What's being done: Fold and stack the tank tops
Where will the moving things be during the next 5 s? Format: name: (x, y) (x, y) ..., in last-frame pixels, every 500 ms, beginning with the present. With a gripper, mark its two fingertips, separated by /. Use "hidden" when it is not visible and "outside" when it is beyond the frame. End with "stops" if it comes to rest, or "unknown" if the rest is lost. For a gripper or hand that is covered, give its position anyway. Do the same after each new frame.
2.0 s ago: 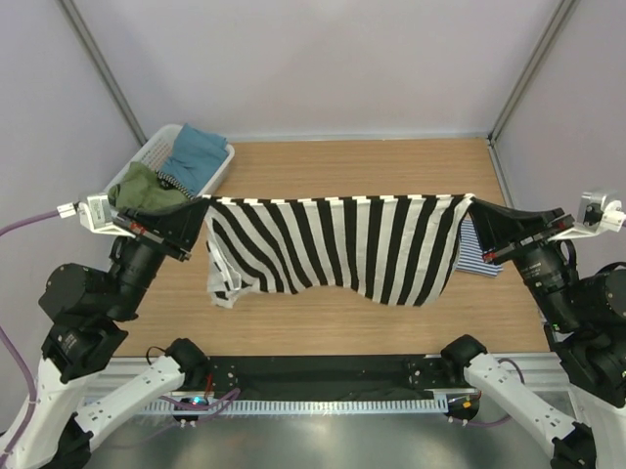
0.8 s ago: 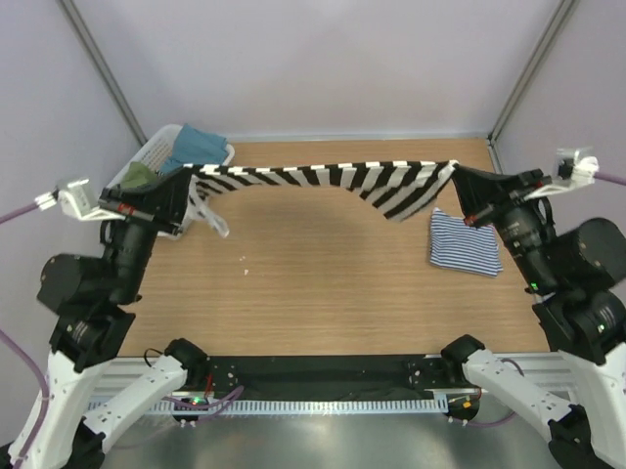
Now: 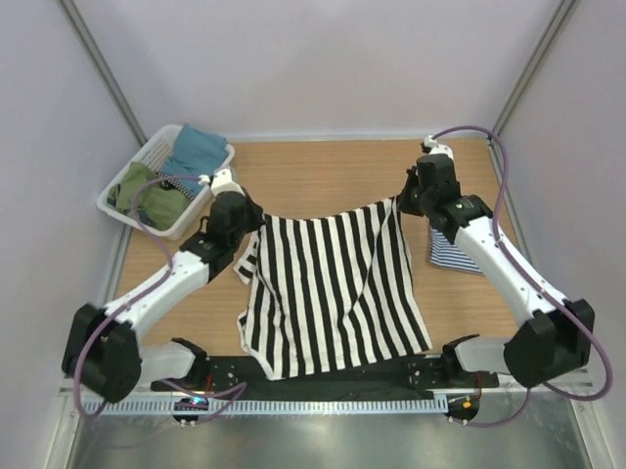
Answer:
black and white striped tank top: (333, 291) (334, 255) (331, 241) (331, 241) (330, 241) (330, 241) (330, 241) (330, 241) (330, 241) (328, 242) (323, 242)
robot's left gripper: (261, 207)/(261, 207) (265, 181)/(273, 177) (252, 188)/(276, 178) (230, 215)/(243, 209) (229, 225)/(230, 225) (211, 218)/(231, 211) (236, 244)/(257, 237) (239, 283)/(250, 277) (239, 289)/(246, 285) (242, 293)/(247, 290) (225, 287)/(226, 286)
robot's right gripper: (400, 199)/(400, 199) (390, 168)/(393, 169) (398, 178)/(411, 184) (406, 224)/(415, 228) (406, 246)/(414, 250) (421, 254)/(432, 260) (426, 268)/(436, 276) (428, 278)/(437, 285) (428, 280)/(437, 286) stops

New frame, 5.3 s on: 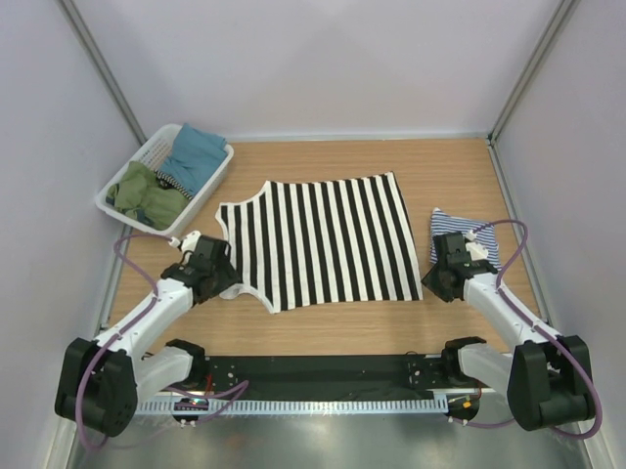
black and white striped tank top: (321, 242) (321, 242) (321, 242) (321, 242) (321, 239) (322, 232) (323, 224) stops
robot's left gripper: (211, 292)/(232, 279) (246, 293)/(266, 286) (260, 309)/(281, 304) (279, 307)/(281, 307) (280, 304)/(280, 304) (271, 272)/(271, 272) (272, 254)/(272, 254) (271, 243)/(271, 243) (263, 232)/(277, 228) (259, 254)/(276, 249) (261, 268)/(276, 265)
robot's right gripper: (428, 285)/(436, 292) (420, 289)/(427, 294) (413, 293)/(423, 300) (417, 293)/(418, 294) (421, 286)/(422, 286) (416, 254)/(416, 254) (416, 233)/(416, 233) (411, 214)/(411, 214) (402, 197)/(421, 209) (409, 218)/(421, 226) (405, 235)/(418, 242)

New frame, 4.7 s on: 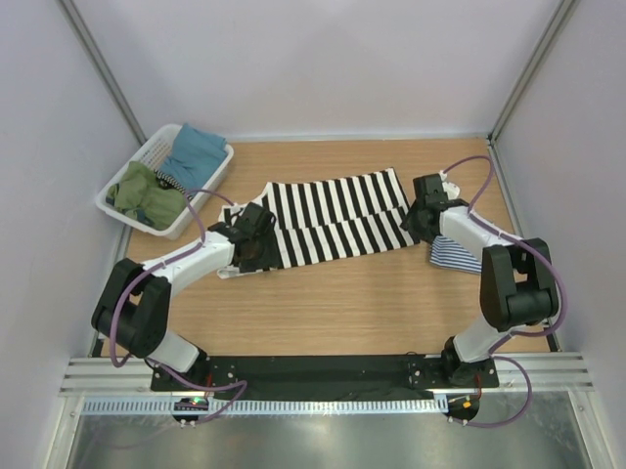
black and white striped tank top: (321, 221) (321, 221) (323, 225) (328, 236) stops
robot's left gripper: (258, 269)/(275, 265) (260, 266)/(276, 263) (257, 260)/(275, 256) (256, 251)/(276, 246) (254, 226)/(284, 221) (271, 196)/(292, 194) (281, 187)/(300, 185) (283, 186)/(297, 184) (294, 186)/(294, 186) (287, 185)/(287, 185) (282, 194)/(282, 194)
robot's right gripper: (407, 230)/(419, 237) (407, 240)/(420, 247) (407, 253)/(409, 253) (414, 275)/(421, 279) (408, 237)/(422, 244) (410, 194)/(421, 199) (411, 191)/(422, 196) (415, 193)/(424, 198) (417, 196)/(417, 196) stops

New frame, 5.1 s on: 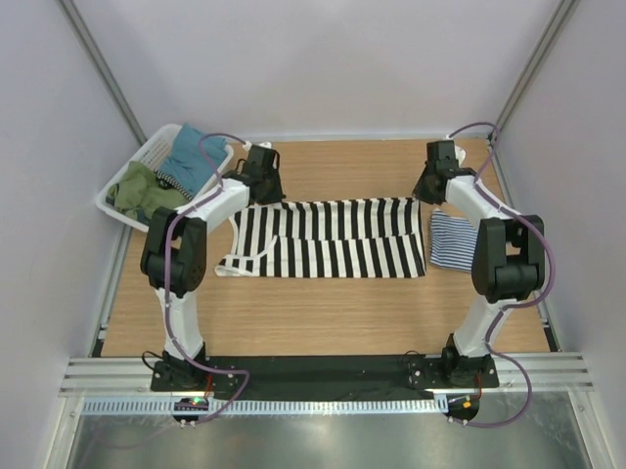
black and white striped tank top: (327, 239) (325, 247) (325, 249) (325, 250) (325, 251) (325, 251) (326, 249) (328, 245) (333, 254) (337, 263) (337, 263)
robot's left gripper: (281, 199)/(281, 199) (280, 217)/(280, 217) (278, 233)/(278, 233) (278, 242)/(278, 242) (267, 255)/(285, 251) (253, 264)/(270, 257) (238, 270)/(250, 262) (253, 236)/(263, 229) (307, 188)/(316, 184) (306, 181)/(328, 175) (296, 174)/(319, 169)
robot's right gripper: (420, 198)/(420, 198) (424, 214)/(424, 214) (424, 227)/(424, 227) (425, 238)/(425, 238) (422, 240)/(434, 248) (415, 239)/(425, 244) (406, 252)/(414, 255) (395, 274)/(402, 276) (331, 323)/(338, 323) (306, 307)/(325, 304) (356, 224)/(370, 228)

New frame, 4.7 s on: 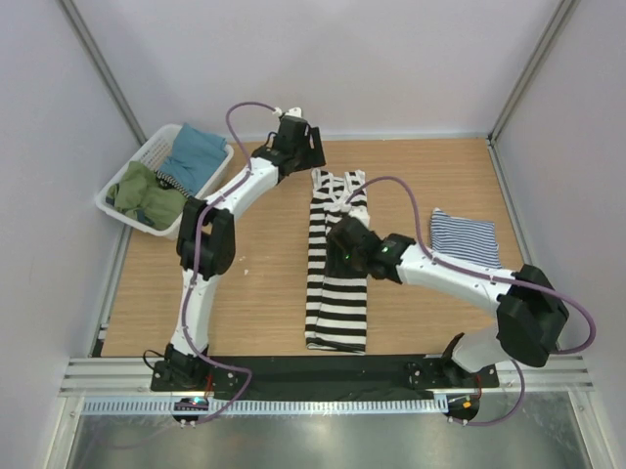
black and white striped tank top: (337, 263) (337, 263) (337, 263) (337, 258) (337, 251) stops
robot's left gripper: (301, 165)/(324, 160) (300, 184)/(321, 180) (315, 183)/(330, 180) (321, 176)/(323, 175) (304, 167)/(317, 161) (299, 177)/(318, 169) (298, 248)/(320, 245) (298, 287)/(320, 286) (315, 299)/(337, 301) (322, 322)/(342, 325) (307, 266)/(326, 262)
robot's right gripper: (326, 270)/(343, 270) (368, 199)/(380, 203) (362, 185)/(373, 190) (360, 183)/(362, 184) (355, 168)/(361, 172) (362, 162)/(372, 168) (357, 253)/(366, 254) (360, 295)/(370, 296) (363, 304)/(372, 305) (365, 309)/(373, 310) (365, 308)/(373, 309)

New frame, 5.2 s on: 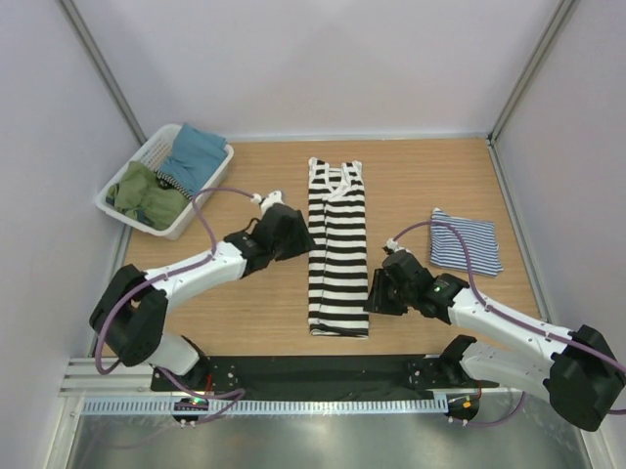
black and white striped tank top: (337, 249) (337, 249) (337, 249) (337, 249) (337, 249) (337, 249) (337, 249) (337, 248) (337, 245) (338, 238) (338, 218)
robot's left gripper: (296, 248)/(313, 242) (263, 205)/(280, 196) (255, 229)/(272, 222) (263, 282)/(280, 277) (275, 292)/(291, 287) (289, 296)/(305, 292) (307, 317)/(324, 314) (312, 324)/(323, 322) (315, 329)/(319, 329) (332, 301)/(332, 301) (325, 250)/(325, 250)
robot's right gripper: (364, 308)/(373, 309) (363, 308)/(371, 309) (361, 309)/(369, 310) (359, 312)/(368, 313) (356, 313)/(364, 314) (355, 314)/(362, 315) (360, 322)/(369, 323) (361, 330)/(371, 331) (362, 335)/(368, 335) (361, 301)/(361, 301) (370, 252)/(370, 252)

